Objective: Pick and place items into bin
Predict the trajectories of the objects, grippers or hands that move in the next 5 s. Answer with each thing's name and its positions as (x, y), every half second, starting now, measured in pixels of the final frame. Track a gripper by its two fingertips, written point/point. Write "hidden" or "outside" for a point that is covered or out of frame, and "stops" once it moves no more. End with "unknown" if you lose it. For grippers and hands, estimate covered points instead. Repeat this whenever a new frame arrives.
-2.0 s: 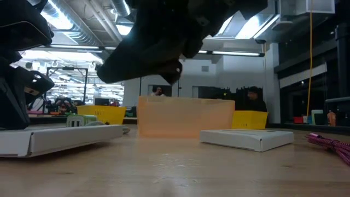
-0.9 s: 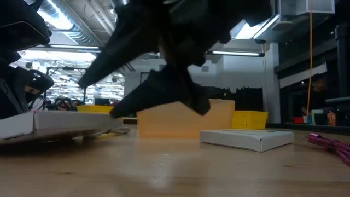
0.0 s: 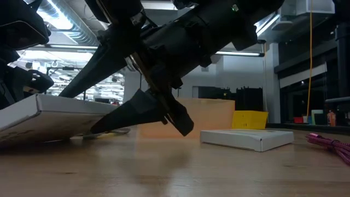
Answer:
white card reader box: (45, 121) (39, 124) (37, 114) (39, 72) (70, 42) (102, 51) (135, 56) (166, 55) (173, 60) (177, 77) (174, 93)
robot's left gripper: (21, 132)/(21, 132) (13, 120)/(13, 120) (23, 78)/(23, 78) outside outside (20, 6)/(20, 6) (19, 6)/(19, 6) (78, 26)/(77, 26) (109, 35)/(109, 35) (116, 37)/(116, 37) (114, 34)/(114, 34)
robot's right gripper: (61, 103)/(89, 130) (74, 113)/(80, 119) (73, 110)/(77, 114) (65, 87)/(68, 90) (95, 31)/(97, 34) (117, 50)/(118, 51) (149, 51)/(150, 52) (179, 52)/(180, 53) (183, 57)/(183, 58) (187, 73)/(188, 74) (185, 96)/(186, 97)

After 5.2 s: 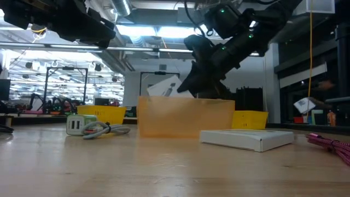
white card reader box: (173, 99) (171, 105) (171, 114) (172, 124) stops
robot's left gripper: (114, 35)/(114, 35) (114, 36)/(113, 36) (114, 35)/(114, 35) (114, 35)/(114, 35) (124, 50)/(124, 50) (122, 57)/(122, 57) (125, 59)/(125, 59) (129, 52)/(129, 52) (130, 53)/(130, 53) stops
robot's right gripper: (180, 94)/(180, 95) (179, 99)/(180, 100) (177, 97)/(181, 101) (174, 81)/(176, 84) (179, 47)/(179, 48) (190, 69)/(190, 69) (208, 59)/(208, 59) (245, 62)/(245, 62) (277, 47)/(277, 47) (294, 81)/(294, 81) (308, 97)/(308, 97)

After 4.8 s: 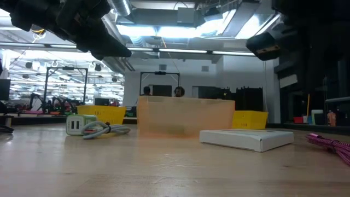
pink braided cable: (336, 147) (336, 147) (336, 147) (341, 146) (325, 124) (293, 88) (261, 53) (240, 69) (231, 82) (234, 89) (238, 91)
robot's left gripper: (131, 54)/(131, 54) (131, 55)/(131, 55) (131, 55)/(131, 55) (131, 55)/(131, 55) (130, 56)/(130, 56) (127, 55)/(127, 55) (120, 49)/(120, 49) (116, 45)/(116, 45) (114, 46)/(114, 46) (113, 48)/(113, 48) (111, 53)/(111, 53)
robot's right gripper: (307, 94)/(307, 94) (323, 95)/(311, 95) (349, 136)/(308, 130) outside/(324, 162) outside (329, 125)/(329, 125) (269, 65)/(269, 65) (241, 77)/(241, 77) (232, 88)/(232, 88) (235, 92)/(235, 92) (238, 93)/(238, 93)

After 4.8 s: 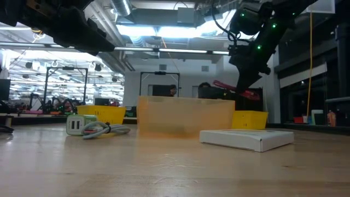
pink braided cable: (237, 90) (239, 91) (241, 95) (242, 98) (244, 101) (244, 102) (244, 103) (245, 115) hidden hidden hidden
robot's left gripper: (113, 49)/(113, 49) (105, 65)/(105, 65) (104, 67)/(104, 67) (102, 69)/(102, 69) (101, 71)/(101, 71) (101, 71)/(101, 71) (101, 71)/(101, 71) (101, 72)/(101, 72) (99, 74)/(99, 74) (101, 62)/(100, 62) (105, 40)/(105, 40)
robot's right gripper: (238, 93)/(238, 93) (240, 93)/(240, 93) (242, 94)/(242, 94) (243, 94)/(243, 94) (244, 104)/(244, 104) (244, 106)/(244, 106) (245, 106)/(245, 106) (245, 106)/(249, 107) (234, 98)/(237, 98) (218, 81)/(218, 81) (204, 62)/(204, 62)

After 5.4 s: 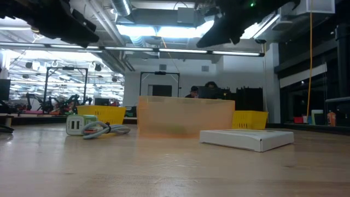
robot's left gripper: (97, 39)/(97, 39) (90, 55)/(90, 55) (79, 57)/(79, 56) (45, 70)/(45, 70) (19, 80)/(9, 78) (3, 86)/outside outside outside outside outside outside
robot's right gripper: (198, 46)/(198, 46) (197, 37)/(197, 37) (198, 39)/(198, 39) stops

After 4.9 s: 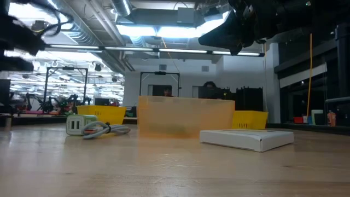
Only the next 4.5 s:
black coiled cable: hidden (2, 61) (68, 23) (86, 17) (105, 11) (129, 13) (151, 16) (164, 20) (170, 21) (173, 18)
robot's left gripper: outside (11, 53)/(5, 51) (72, 25)/(69, 24) (97, 0)/outside (114, 0)/outside (139, 11)/(139, 10) (156, 17)/(155, 15) (170, 19)/(170, 17) (174, 20)/(174, 19) (175, 14)/(175, 12)
robot's right gripper: (199, 42)/(199, 42) (199, 42)/(199, 42) (199, 42)/(199, 42) (199, 42)/(199, 42) (199, 42)/(199, 42) (196, 30)/(196, 31) (193, 12)/(193, 17) outside/(191, 7) outside/(182, 2) outside/(171, 4)

